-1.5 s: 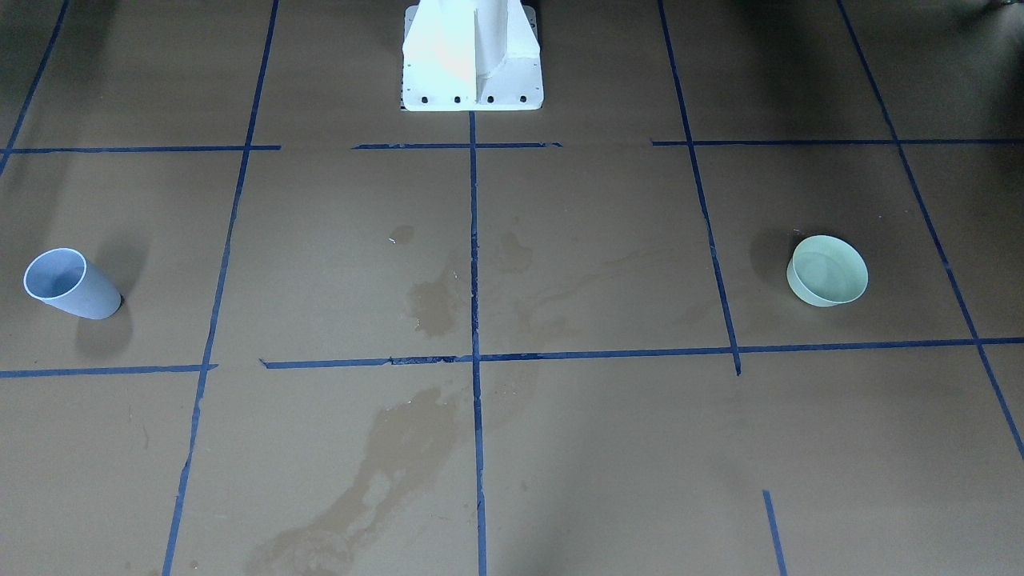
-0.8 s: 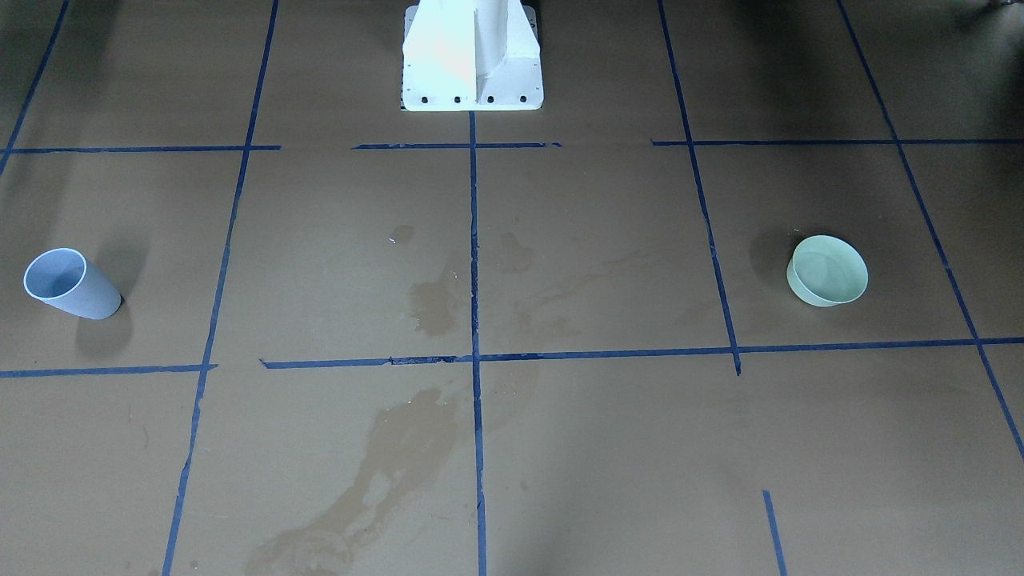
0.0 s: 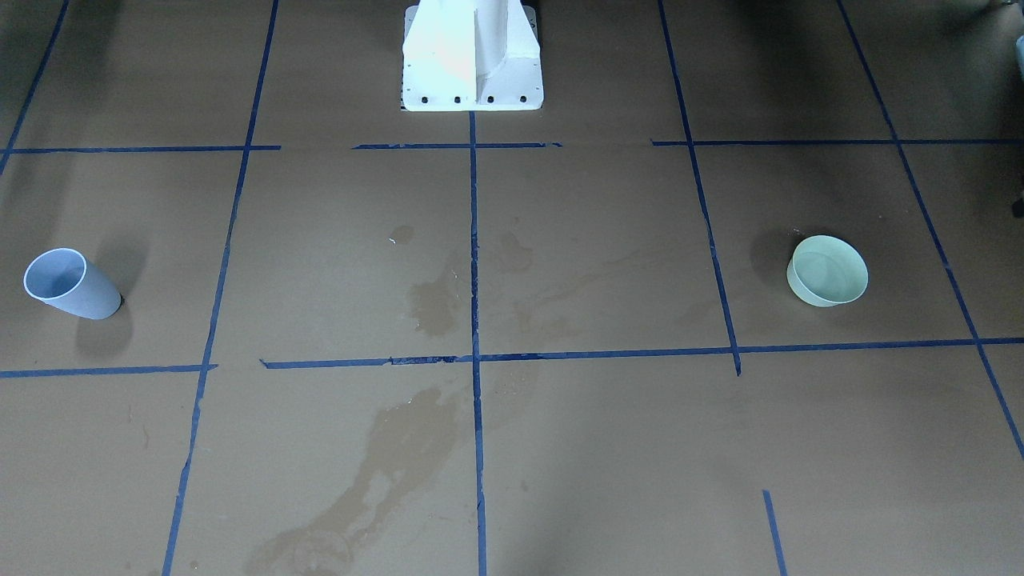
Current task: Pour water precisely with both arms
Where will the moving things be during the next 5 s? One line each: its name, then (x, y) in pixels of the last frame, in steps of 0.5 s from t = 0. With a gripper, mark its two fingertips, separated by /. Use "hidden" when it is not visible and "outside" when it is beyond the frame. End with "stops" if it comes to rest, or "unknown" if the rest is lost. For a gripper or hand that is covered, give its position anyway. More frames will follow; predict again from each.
pale green bowl: (827, 270) (827, 270) (827, 270) (822, 268) (807, 263) (707, 266) (606, 270) (505, 273) (483, 272) stops
robot's left gripper: outside/(1018, 215) (958, 255)/(907, 250) (879, 263)/(834, 264) (848, 267)/(829, 269) (827, 266)/(825, 266) (773, 289)/(772, 288) (631, 289)/(628, 289) (535, 279)/(533, 279) (511, 277)/(509, 277) (515, 276)/(497, 276) (569, 260)/(514, 260)

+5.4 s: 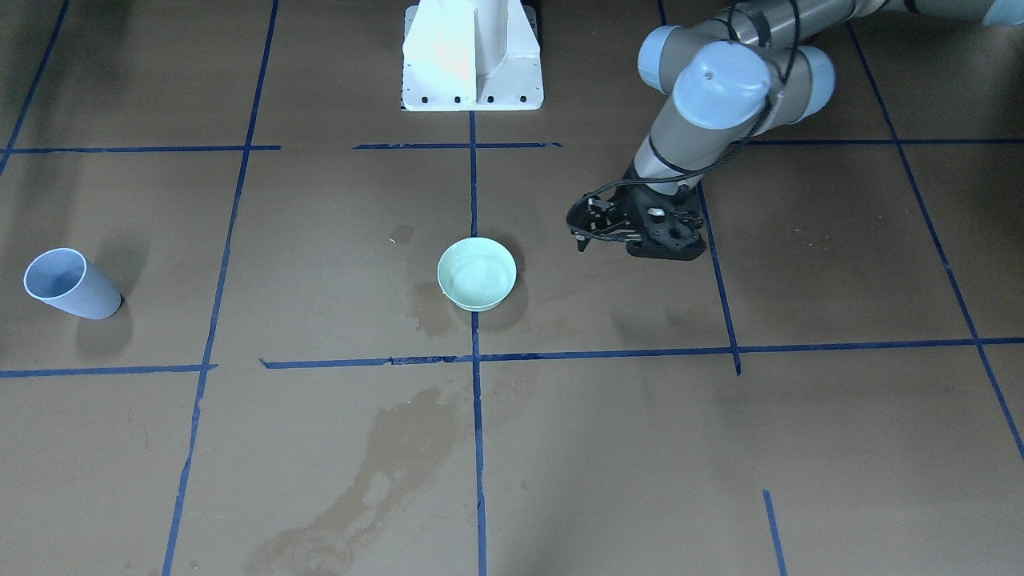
robot's left gripper: (634, 253)/(578, 249) (659, 253)/(603, 247) stops
robot's right gripper: outside outside outside (34, 201)/outside (68, 228)/(2, 236) (111, 251)/(48, 254) (131, 273)/(70, 277) (126, 282)/(64, 286) (110, 294)/(46, 297) (105, 300)/(41, 302) (116, 312)/(55, 314)

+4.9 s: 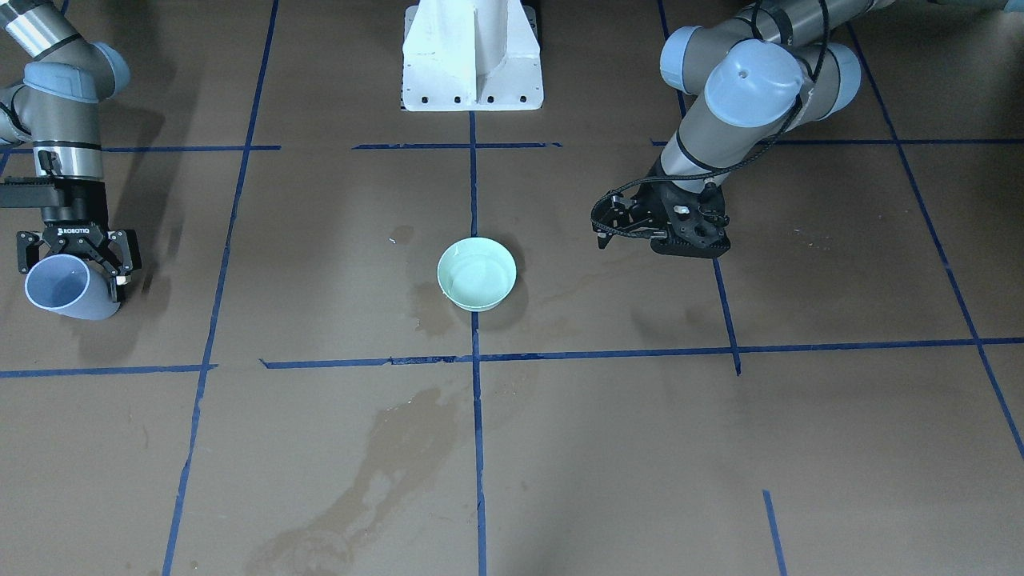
light blue cup: (72, 286) (73, 287) (85, 285) (118, 275) (212, 272) (306, 269) (376, 266) (391, 260) (406, 255) stops
robot's right gripper: (113, 308)/(51, 310) (113, 316)/(60, 318) (111, 313)/(55, 317) (159, 304)/(95, 315) (230, 323)/(166, 333) (327, 317)/(268, 323) (403, 293)/(351, 291) (413, 291)/(369, 285) (413, 285)/(376, 277) stops

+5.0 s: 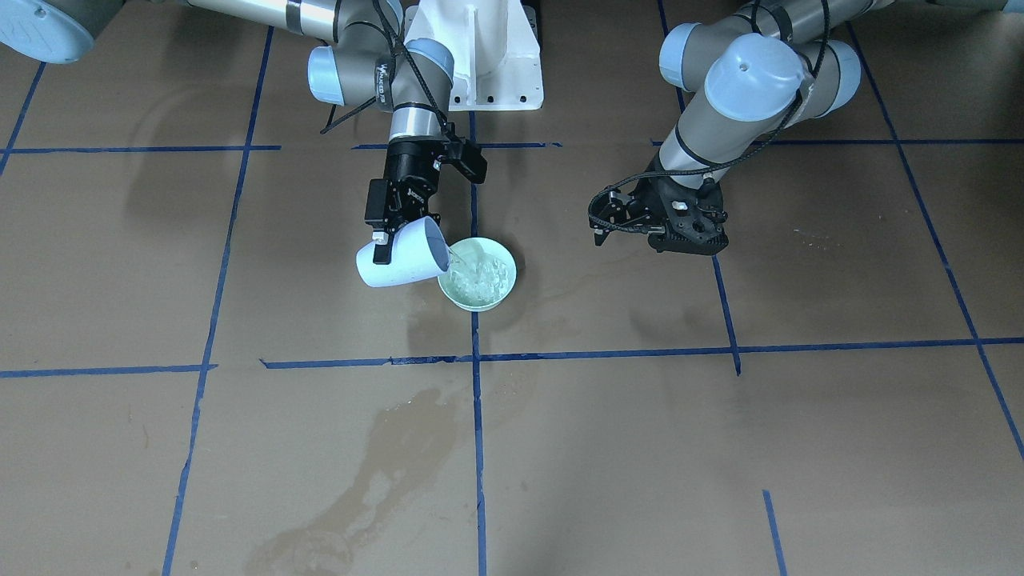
light blue cup: (403, 254) (403, 254) (403, 254) (403, 254) (405, 253) (409, 247) (400, 239) (359, 227) (318, 215) (232, 242) (144, 271)
robot's right gripper: (407, 284)/(378, 273) (407, 284)/(378, 273) (407, 284)/(378, 273) (407, 284)/(378, 273) (407, 284)/(378, 272) (415, 280)/(381, 269) (425, 272)/(379, 264) (429, 250)/(371, 250) (355, 249)/(295, 248) (249, 263)/(190, 266) (169, 298)/(114, 305)

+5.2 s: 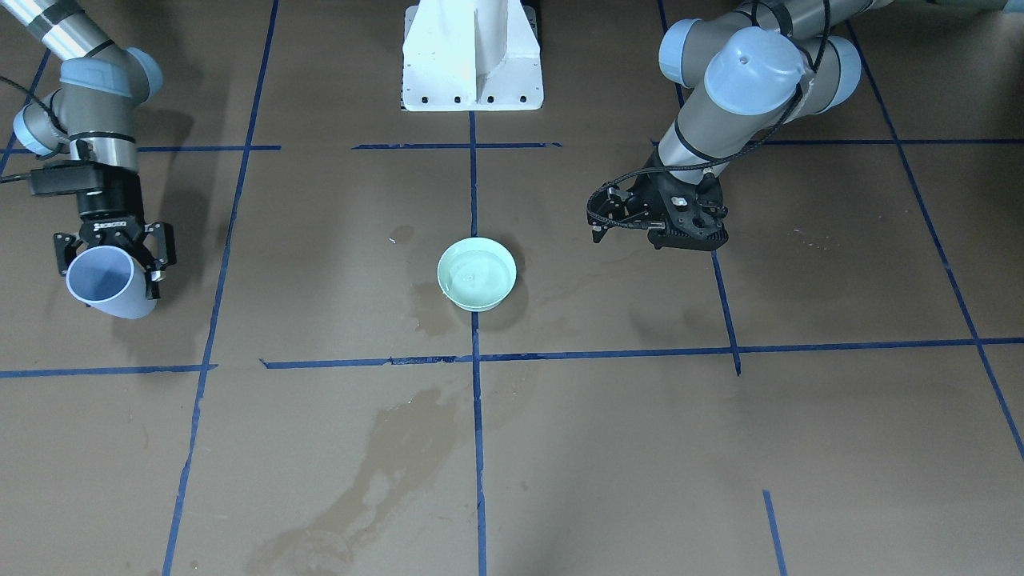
light blue cup: (110, 282) (93, 284) (85, 286) (81, 287) (75, 288) (72, 287) (68, 287) stops
robot's right gripper: (148, 307)/(93, 314) (124, 310)/(67, 317) (125, 311)/(69, 317) (119, 312)/(64, 317) (111, 313)/(58, 318) (103, 313)/(49, 317) (103, 312)/(50, 316) (101, 313)/(48, 317) (103, 310)/(41, 314) (93, 308)/(31, 313) (94, 300)/(34, 306)

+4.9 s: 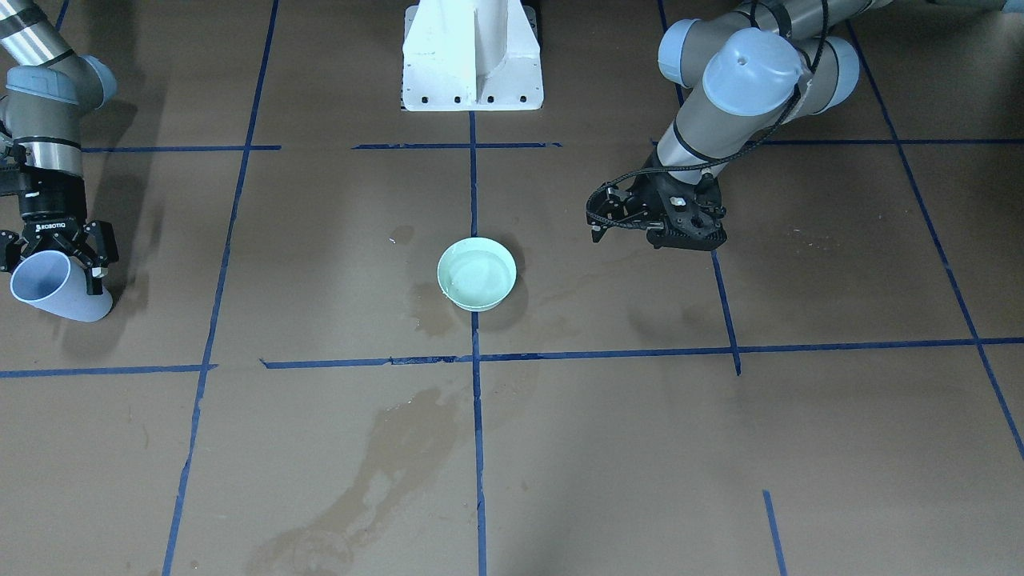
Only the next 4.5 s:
robot's left gripper: (650, 246)/(594, 240) (651, 246)/(594, 240) (650, 246)/(594, 240) (649, 244)/(593, 238) (647, 244)/(591, 238) (644, 243)/(587, 237) (636, 243)/(579, 238) (609, 242)/(552, 241) (579, 245)/(523, 246) (562, 249)/(506, 252)
robot's right gripper: (89, 302)/(29, 309) (108, 291)/(51, 299) (93, 270)/(37, 279) (81, 257)/(23, 267) (46, 233)/outside outside outside outside outside outside

